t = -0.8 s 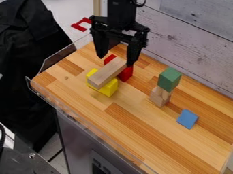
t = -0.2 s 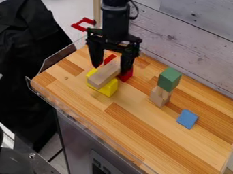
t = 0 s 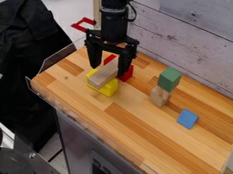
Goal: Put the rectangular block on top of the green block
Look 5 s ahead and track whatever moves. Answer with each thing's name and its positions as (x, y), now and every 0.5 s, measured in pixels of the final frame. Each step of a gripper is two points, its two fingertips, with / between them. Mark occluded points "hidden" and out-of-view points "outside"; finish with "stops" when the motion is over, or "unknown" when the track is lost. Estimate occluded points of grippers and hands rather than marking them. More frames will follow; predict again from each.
rectangular wooden block: (108, 73) (108, 73) (109, 74) (107, 71) (117, 39) (136, 46) (151, 54) (159, 60) (168, 66) (169, 69) (169, 72)
black robot gripper: (94, 68)/(121, 76) (95, 71)/(118, 80) (98, 75)/(115, 83) (96, 72)/(112, 80) (103, 40)/(121, 48) (121, 47)/(138, 56) (135, 54)/(152, 64) (144, 60)/(160, 70) (153, 65)/(169, 76) (153, 69)/(169, 80) (151, 70)/(173, 84)

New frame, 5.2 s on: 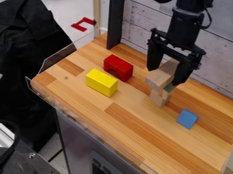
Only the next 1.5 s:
black robot gripper: (150, 71)/(175, 86) (142, 63)/(168, 77) (123, 54)/(148, 65) (103, 44)/(128, 53)

